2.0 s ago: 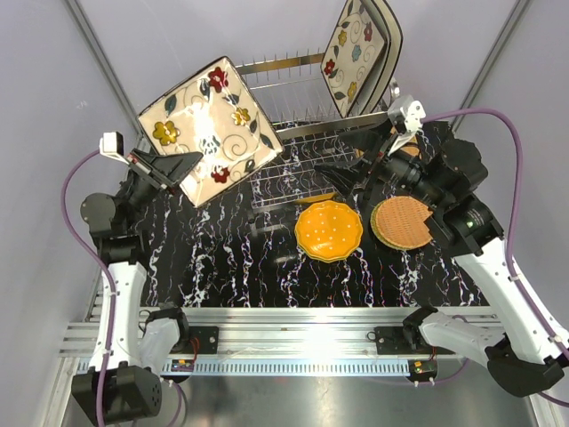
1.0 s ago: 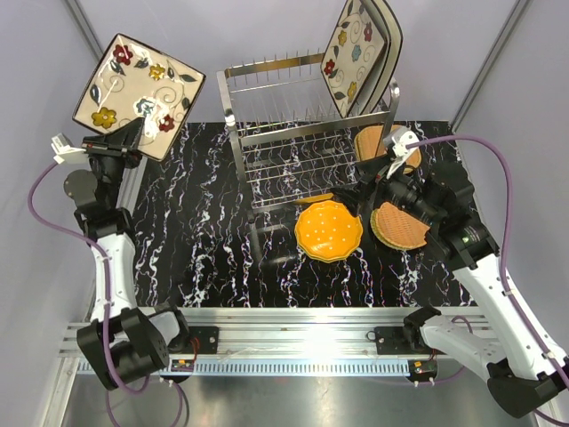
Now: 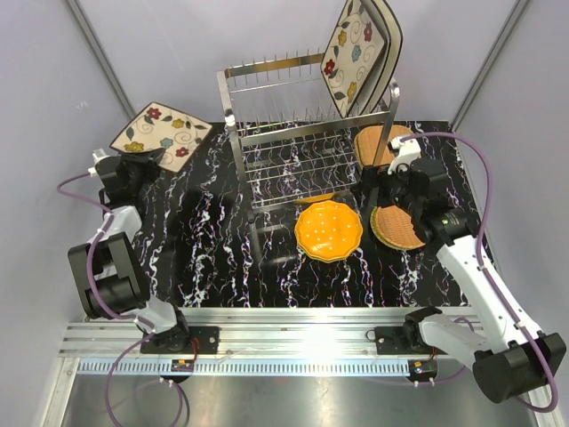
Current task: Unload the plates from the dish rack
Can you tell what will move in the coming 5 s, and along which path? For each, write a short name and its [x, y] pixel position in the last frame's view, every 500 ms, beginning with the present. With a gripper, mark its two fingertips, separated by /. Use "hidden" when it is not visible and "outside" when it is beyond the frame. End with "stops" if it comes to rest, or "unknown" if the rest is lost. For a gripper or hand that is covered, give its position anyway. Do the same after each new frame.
square floral plate: [162, 137] [166, 138] [177, 155] [182, 163] stops
robot's left gripper: [162, 151]/[162, 148] [168, 153]/[168, 151] [178, 171]/[178, 168] [181, 167]/[181, 158] [182, 181]/[181, 158] [180, 195]/[181, 169] [179, 207]/[188, 181] [184, 204]/[199, 185] [178, 209]/[195, 192] [178, 217]/[196, 199] [177, 217]/[195, 199]
robot's right gripper: [352, 188]/[382, 182] [358, 191]/[387, 187] [360, 191]/[390, 188] [363, 192]/[393, 189] [365, 188]/[394, 185] [367, 183]/[398, 179] [367, 165]/[398, 155] [358, 121]/[386, 113] [325, 105]/[355, 102] [334, 88]/[368, 89] [337, 76]/[365, 79]

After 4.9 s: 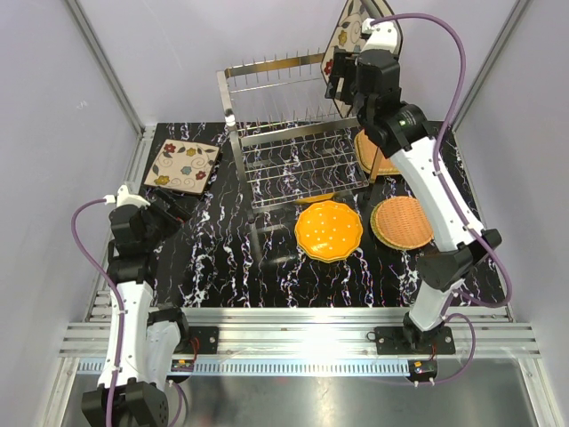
square floral plate: [353, 54] [348, 52] [343, 52] [341, 51] [343, 46] [346, 40] [347, 37] [354, 28] [348, 28] [338, 49] [326, 55]
robot's left gripper: [178, 216]/[195, 199] [177, 217]/[195, 199] [177, 217]/[194, 199] [176, 215]/[193, 198] [175, 214]/[193, 196] [175, 211]/[192, 194] [177, 207]/[193, 190] [180, 194]/[194, 180] [191, 176]/[201, 165] [208, 156]/[216, 147] [224, 143]/[231, 134]
robot's right gripper: [334, 78]/[367, 80] [352, 74]/[362, 75] [350, 73]/[354, 73] [350, 70]/[354, 70] [352, 61]/[356, 61] [356, 51]/[361, 51] [362, 35]/[367, 35] [373, 22]/[377, 22] [371, 20]/[375, 21] [363, 43]/[366, 44] [358, 50]/[361, 51]

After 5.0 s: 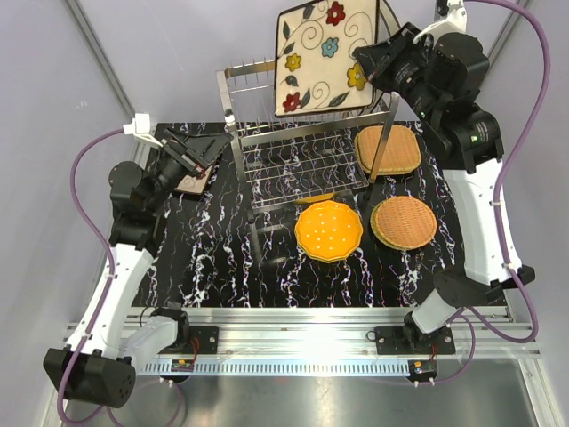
square floral plate: [326, 55] [302, 87] [277, 113] [256, 130] [234, 146] [205, 130] [176, 110] [148, 106] [144, 121] [153, 141] [161, 152]
robot's left gripper: [224, 143]/[231, 134] [236, 134]/[241, 127] [252, 134]/[256, 127] [247, 133]/[247, 133] [217, 155]/[217, 154] [187, 142]/[187, 142] [162, 126]/[162, 125] [137, 123]/[136, 122] [133, 133]/[133, 132] [144, 154]/[144, 153] [154, 165]/[154, 163]
robot's right gripper: [358, 50]/[361, 51] [333, 80]/[335, 82] [309, 102]/[311, 103] [303, 109]/[307, 109] [311, 109]/[333, 91] [317, 133]/[342, 112] [329, 140]/[356, 120] [335, 148]/[363, 130] [343, 159]/[372, 143] [348, 168]/[378, 154] [350, 175]/[379, 162]

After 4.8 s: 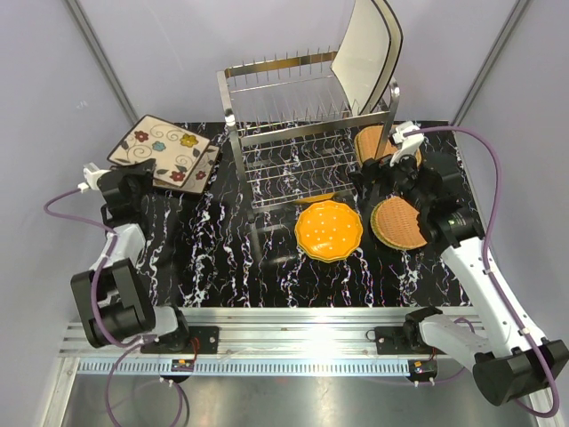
square floral plate: [159, 150] [165, 156] [160, 148] [159, 153] [160, 157] [169, 157] [176, 157] [179, 161] [183, 165] stops
robot's left gripper: [151, 161]/[151, 160] [158, 166]/[158, 165] [154, 157]/[154, 155] [151, 163]/[151, 162] [155, 169]/[155, 168] [162, 165]/[163, 163] [171, 166]/[171, 164] [175, 172]/[175, 161] [174, 184]/[178, 160] [168, 191]/[174, 166] [170, 191]/[180, 167]
robot's right gripper: [350, 173]/[379, 160] [350, 177]/[379, 166] [352, 177]/[381, 167] [352, 177]/[381, 167] [352, 179]/[381, 169] [353, 181]/[382, 170] [354, 180]/[382, 170] [355, 178]/[383, 168] [355, 177]/[384, 167] [359, 174]/[388, 163] [362, 164]/[392, 151]

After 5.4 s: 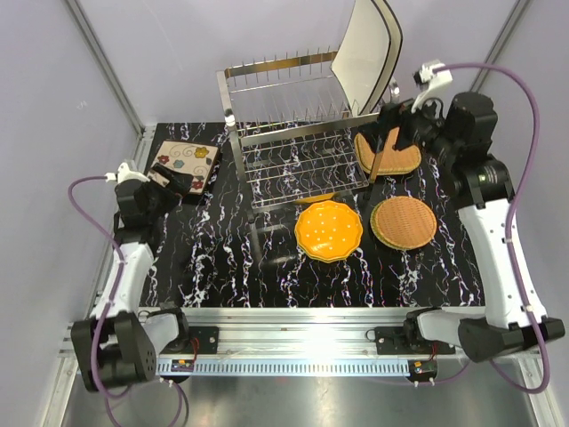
plain cream square plate: [361, 52] [361, 52] [361, 52] [361, 52] [358, 51] [355, 50] [353, 49] [355, 43] [360, 31] [360, 27] [351, 38]
robot's left gripper: [174, 194]/[191, 176] [158, 197]/[180, 182] [154, 207]/[177, 190] [155, 208]/[177, 191] [155, 209]/[177, 191] [154, 207]/[176, 189] [153, 204]/[175, 186] [155, 201]/[176, 183] [157, 197]/[178, 181] [178, 176]/[191, 169] [220, 162]/[225, 160]
robot's right gripper: [360, 126]/[391, 113] [356, 87]/[380, 87] [358, 80]/[385, 79] [353, 72]/[382, 73] [357, 66]/[378, 67] [366, 62]/[369, 62] [365, 61]/[369, 61] [364, 56]/[368, 56] [372, 35]/[376, 35] [373, 26]/[377, 26] [370, 37]/[373, 38]

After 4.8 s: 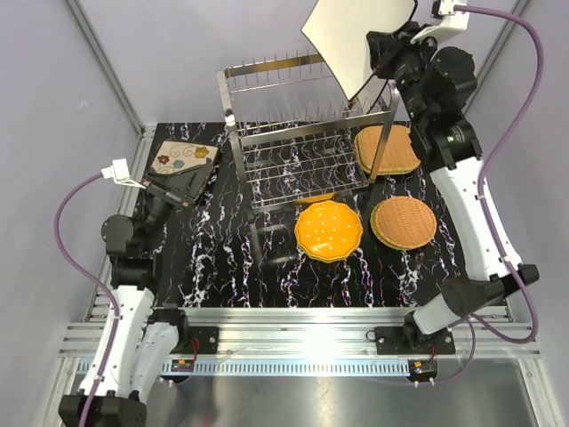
plain cream square plate: [358, 31] [336, 52] [313, 75] [304, 84] [295, 91] [283, 95] [238, 88] [173, 81] [156, 96] [156, 118] [156, 133]
robot's left gripper: [204, 166]/[211, 163] [241, 148]/[243, 139] [264, 127]/[267, 114] [274, 117]/[276, 104] [274, 109]/[274, 107] [263, 113]/[263, 112] [222, 110]/[222, 109] [160, 109]/[160, 108] [121, 114]/[121, 113] [130, 132]/[130, 131] [152, 153]/[152, 151]
robot's right gripper: [372, 32]/[376, 33] [354, 54]/[357, 56] [328, 89]/[330, 91] [322, 96]/[324, 98] [315, 98]/[316, 99] [306, 94]/[318, 99] [311, 113]/[331, 96] [318, 137]/[341, 108] [326, 147]/[354, 119] [329, 154]/[358, 129] [331, 158]/[360, 134]

